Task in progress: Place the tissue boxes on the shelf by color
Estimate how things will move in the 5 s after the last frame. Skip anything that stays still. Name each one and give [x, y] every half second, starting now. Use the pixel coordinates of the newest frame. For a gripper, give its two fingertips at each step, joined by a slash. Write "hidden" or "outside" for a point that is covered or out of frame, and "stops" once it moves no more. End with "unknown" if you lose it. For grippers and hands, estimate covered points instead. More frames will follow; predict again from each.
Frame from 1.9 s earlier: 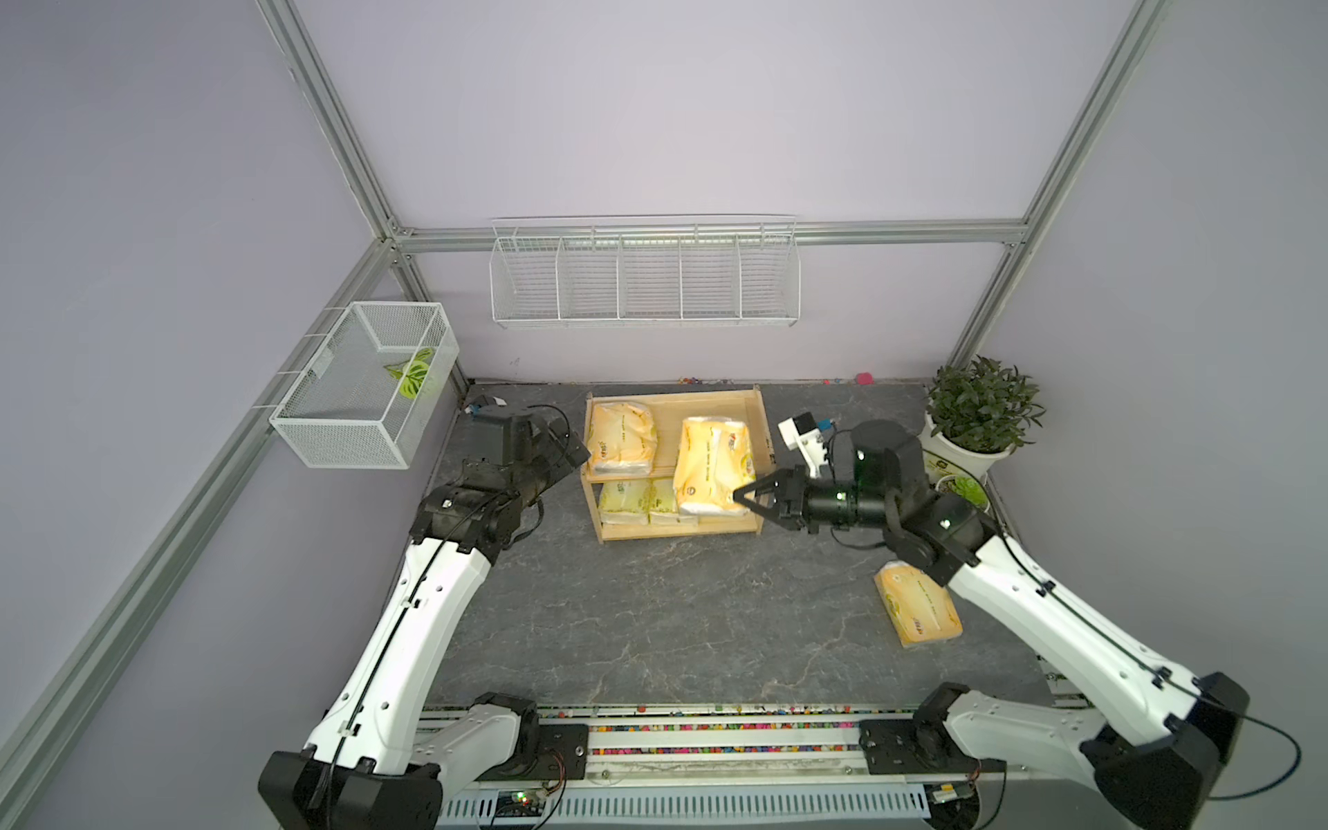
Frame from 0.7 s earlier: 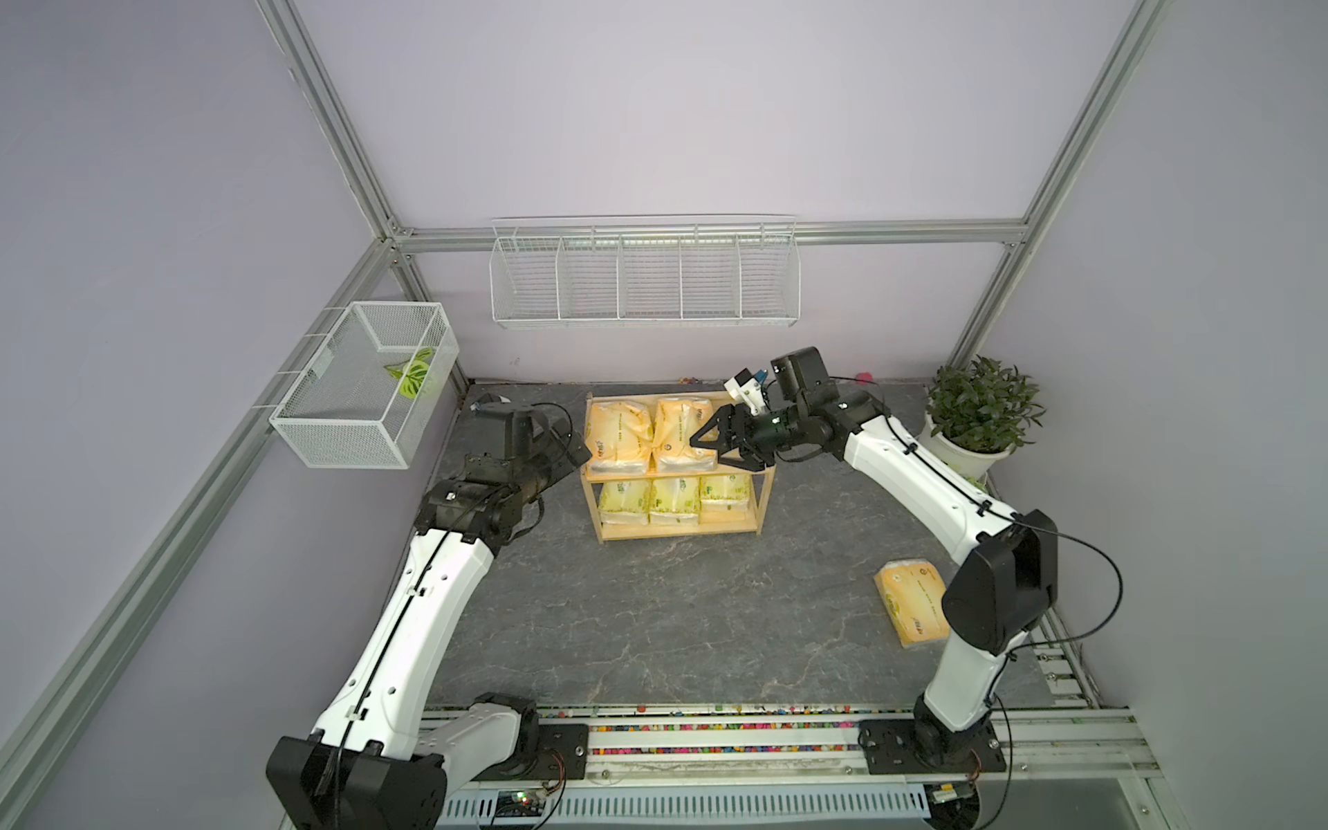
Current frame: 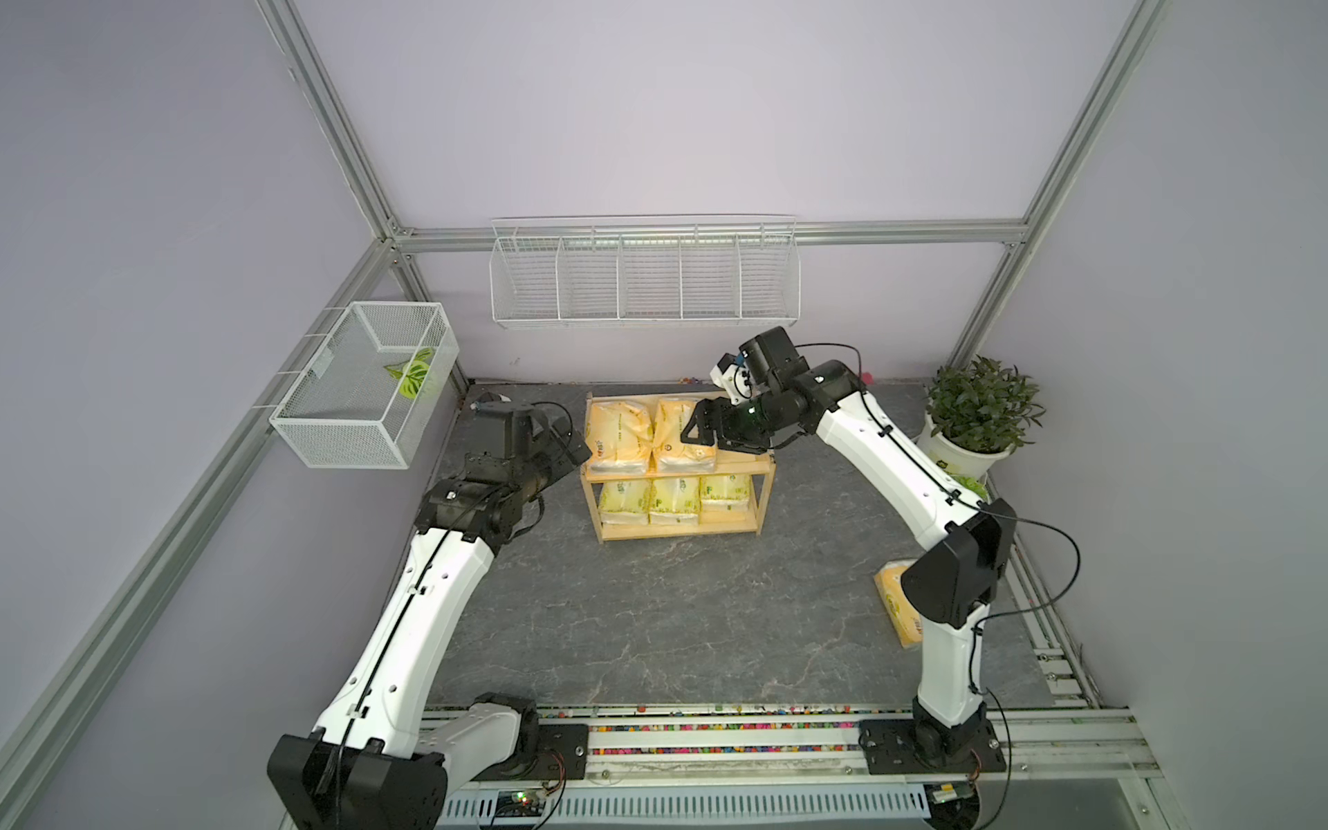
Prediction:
orange tissue pack: [917, 602] [917, 602] [917, 602] [917, 602] [917, 602] [917, 602] [917, 602] [917, 602] [910, 601] [878, 599] [855, 597]
robot's left gripper: [532, 467]/[580, 434] [541, 466]/[587, 432] [544, 467]/[589, 434] [545, 467]/[591, 434] [546, 466]/[591, 433] [563, 455]/[613, 429] [630, 488]/[686, 475] [644, 494]/[700, 482] [650, 494]/[705, 485] [654, 499]/[709, 489] [662, 540]/[713, 533]
robot's right gripper: [683, 439]/[719, 445] [664, 441]/[702, 445] [673, 437]/[713, 438] [666, 431]/[705, 432] [669, 428]/[711, 429] [749, 397]/[795, 405] [880, 500]/[926, 531] [927, 551]/[972, 593] [924, 568]/[961, 612] [869, 575]/[905, 617] [848, 586]/[886, 626]

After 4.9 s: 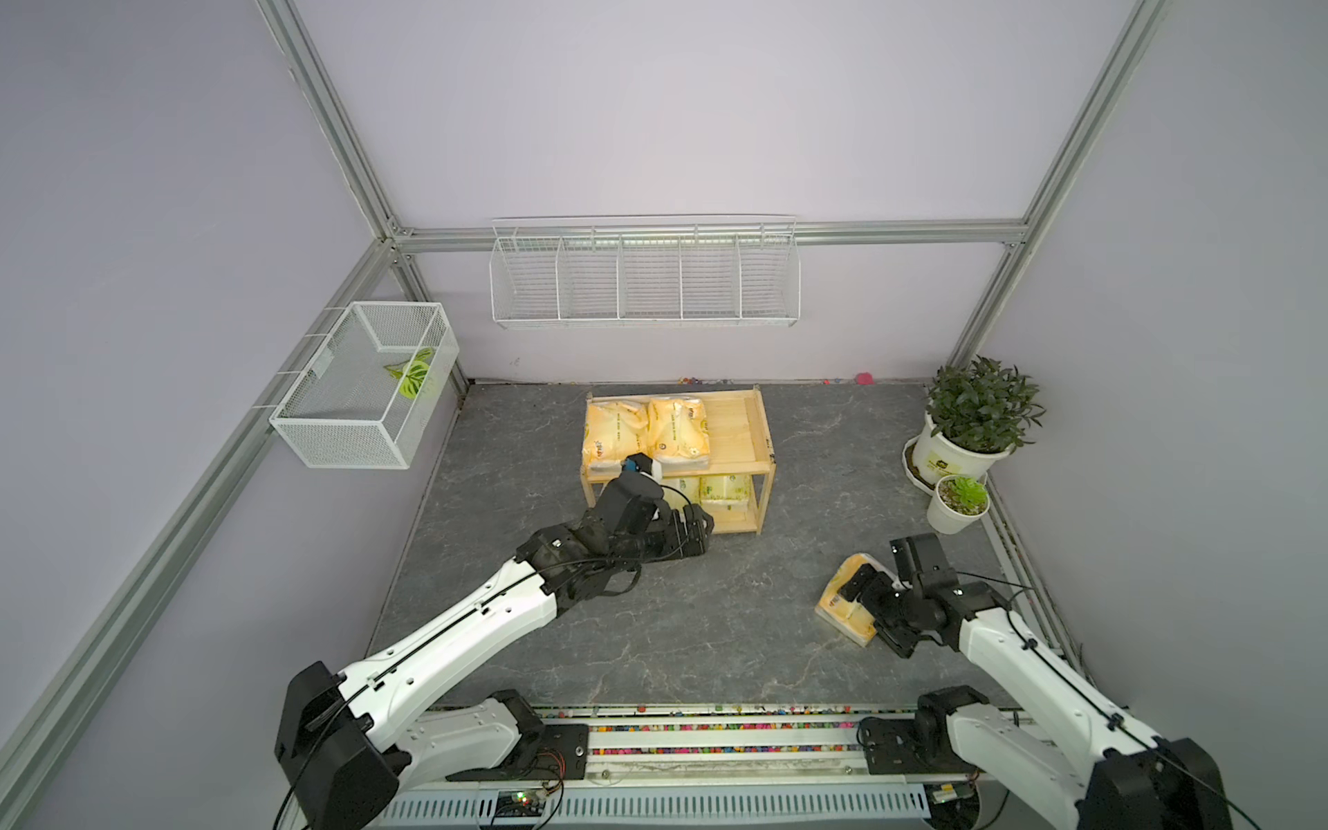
orange tissue pack: [855, 598] [857, 596] [824, 582] [772, 585] [741, 587] [741, 587] [741, 587] [728, 581] [728, 579] [733, 581] [739, 589]
robot's left gripper: [659, 530]/[711, 522] [667, 541]/[717, 534] [672, 543]/[721, 537] [669, 561]/[717, 552] [664, 580]/[709, 566] [683, 583]/[726, 570] [694, 587]/[733, 573] [699, 588]/[736, 572] [701, 587]/[737, 570] [697, 588]/[738, 573] [667, 499]/[714, 483]
robot's right gripper: [841, 591]/[878, 631] [858, 570]/[897, 609] [812, 553]/[851, 582] [756, 560]/[797, 579] [732, 566]/[773, 585] [757, 597]/[791, 620] [748, 594]/[773, 618] [731, 587]/[749, 609] [727, 586]/[732, 604] [734, 596]/[736, 603] [741, 602]/[744, 609]

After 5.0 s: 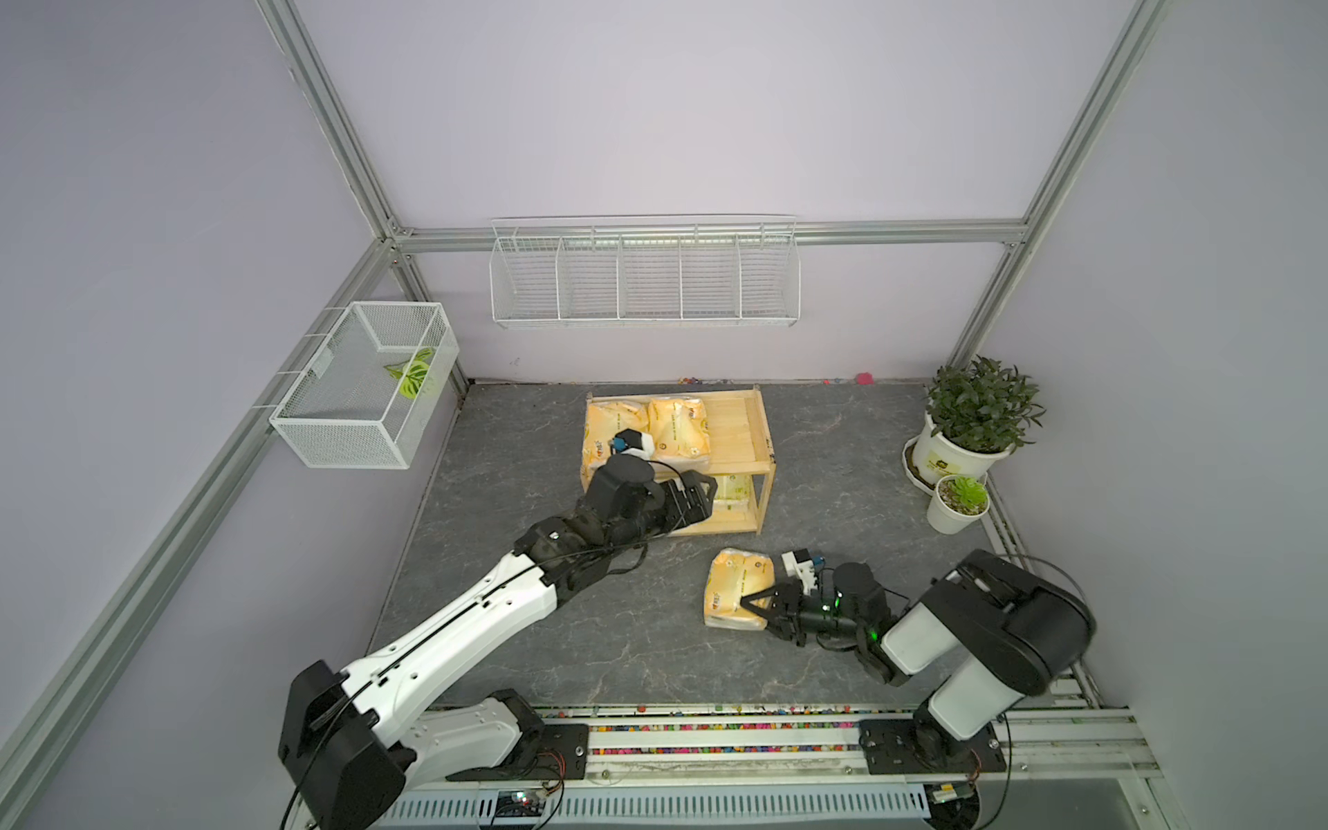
orange tissue pack: [739, 589] [753, 558] [779, 471] [765, 416] [750, 419] [741, 422] stops
robot's left gripper: [667, 499]/[714, 483] [580, 433]/[629, 406] [561, 428]/[612, 402] [561, 429]/[612, 403] [562, 429]/[613, 404] [564, 430]/[614, 404] [565, 430]/[615, 404] [565, 429]/[615, 404] [567, 433]/[616, 408] [560, 435]/[609, 408] [552, 434]/[599, 405]
robot's right gripper: [741, 602]/[744, 609] [757, 577]/[761, 581] [786, 479]/[790, 484] [768, 430]/[773, 436] [746, 442]/[752, 448] [739, 431]/[750, 439] [747, 416]/[776, 428] [753, 426]/[793, 428] [727, 425]/[766, 423] stops

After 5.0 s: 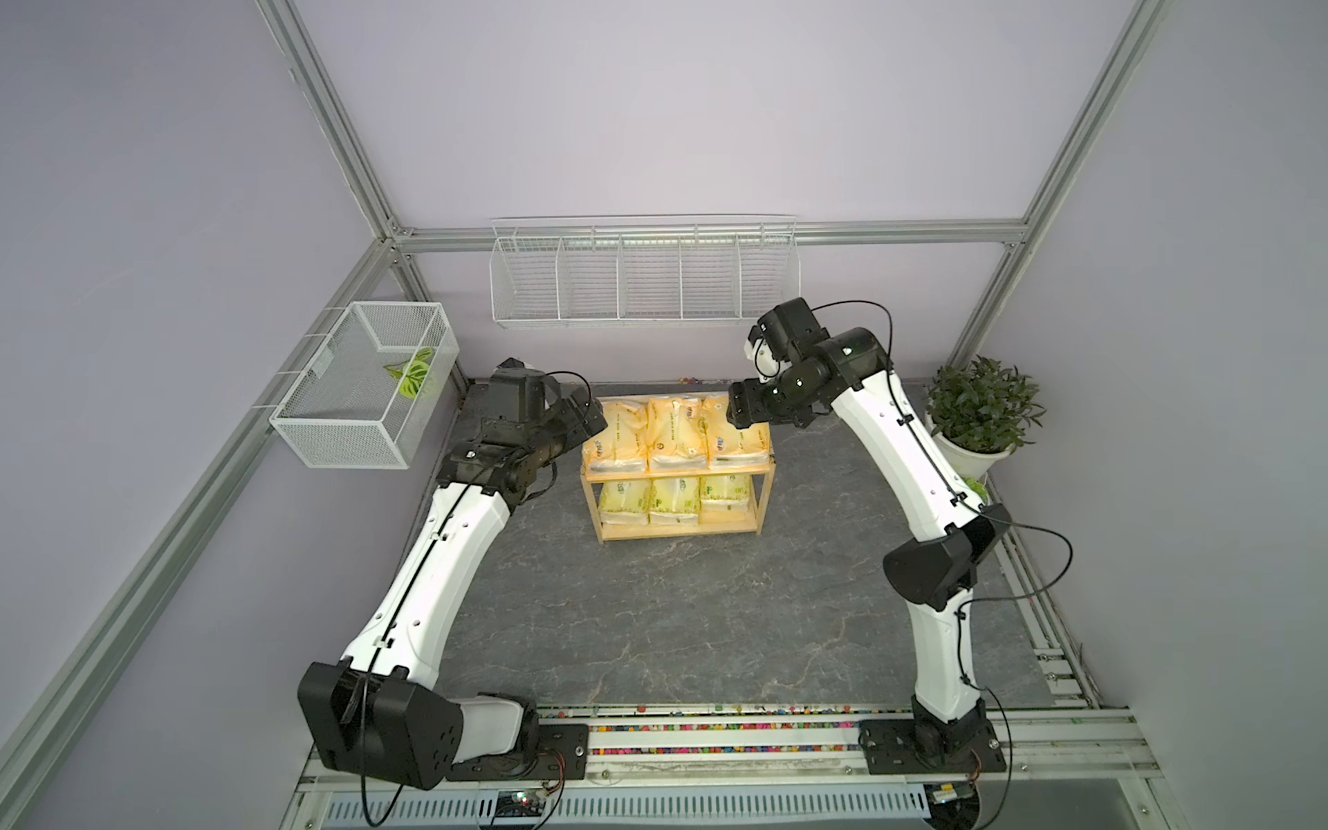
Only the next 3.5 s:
robot's left gripper: [552, 434]/[599, 405] [569, 435]/[613, 408] [573, 430]/[616, 404] [540, 395]/[593, 373] [490, 486]/[550, 470] [483, 516]/[539, 501] [503, 497]/[555, 489] [501, 490]/[553, 482]
robot's right gripper: [730, 418]/[771, 413] [716, 423]/[756, 420] [724, 416]/[771, 413] [806, 387]/[860, 393] [875, 468]/[933, 480] [871, 505]/[925, 513] [865, 497]/[916, 502] [861, 495]/[912, 499]

